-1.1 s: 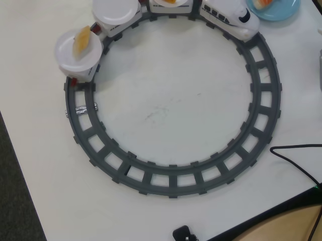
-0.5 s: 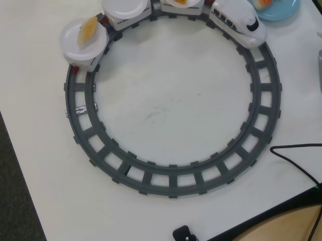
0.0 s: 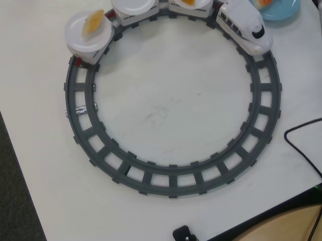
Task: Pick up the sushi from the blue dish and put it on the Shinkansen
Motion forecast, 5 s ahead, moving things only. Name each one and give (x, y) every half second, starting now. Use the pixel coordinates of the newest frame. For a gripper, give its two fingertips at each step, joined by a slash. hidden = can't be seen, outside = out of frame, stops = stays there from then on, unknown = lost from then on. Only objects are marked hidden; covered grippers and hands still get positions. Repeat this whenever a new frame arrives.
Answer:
orange shrimp sushi: (264, 0) (264, 0) hidden hidden hidden hidden hidden hidden hidden (282, 38) (281, 38)
white Shinkansen locomotive: (246, 28) (251, 33) (255, 40) (260, 48) (263, 56) (266, 65) (269, 74) (270, 83) (270, 92) (269, 101) (268, 110)
train car with white plate: (192, 0) (200, 1) (209, 3) (218, 6) (226, 10) (233, 15) (241, 20) (248, 25) (254, 32) (259, 39) (263, 46)
train car with white plate: (135, 2) (144, 0) (153, 0) (161, 0) (170, 0) (179, 0) (188, 0) (197, 1) (205, 2) (214, 5) (222, 8)
train car with white plate: (90, 36) (95, 29) (102, 23) (108, 17) (116, 12) (124, 8) (132, 4) (141, 1) (149, 1) (158, 0) (167, 0)
yellow egg sushi: (188, 0) (195, 0) (202, 1) (209, 1) (216, 4) (224, 8) (231, 12) (238, 18) (244, 24) (249, 30) (254, 37)
pale yellow sushi: (93, 25) (99, 18) (106, 12) (112, 6) (120, 1) (128, 0) (136, 0) hidden hidden hidden hidden
white robot gripper: outside (269, 0)/(272, 8) (267, 0)/(269, 7) (262, 0)/(265, 7) (263, 0)/(265, 6) outside outside outside outside (277, 29)/(281, 41) (276, 29)/(280, 41)

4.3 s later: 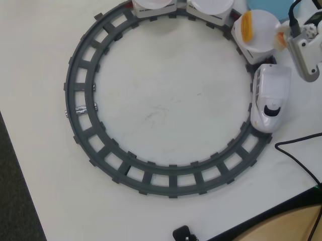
orange shrimp sushi: (282, 38) (282, 38) (281, 39) (281, 39) (281, 39) (279, 43) (277, 46) (272, 55) (273, 56) (272, 65) (271, 69)
white Shinkansen locomotive: (270, 97) (268, 106) (266, 115) (263, 124) (259, 132) (253, 140) (247, 147) (239, 154) (232, 161) (223, 167) (213, 171)
train car with white plate: (258, 36) (262, 43) (266, 51) (270, 60) (273, 69) (274, 78) (275, 87) (274, 97) (272, 106) (268, 116) (265, 125)
train car with white plate: (210, 3) (218, 7) (227, 11) (235, 15) (242, 21) (249, 27) (255, 33) (260, 41) (264, 49) (268, 57) (272, 66)
train car with white plate: (154, 0) (163, 0) (172, 0) (181, 0) (190, 0) (199, 0) (208, 2) (216, 5) (224, 9) (232, 14) (240, 19)
yellow egg sushi: (248, 27) (252, 34) (257, 41) (261, 49) (264, 58) (266, 66) (266, 74) (267, 83) (266, 92) (264, 101) (262, 109)
pale yellow sushi: hidden hidden hidden hidden hidden hidden (223, 0) (228, 1) (235, 5) (242, 11) (249, 17)
white robot gripper: (277, 29)/(281, 41) (276, 29)/(281, 41) (276, 29)/(280, 42) (276, 29)/(280, 42) (276, 29)/(280, 42) (274, 34)/(279, 46) (272, 38)/(277, 50) (266, 47)/(273, 59) (267, 49)/(274, 60) (266, 58)/(274, 69) (265, 62)/(273, 73)

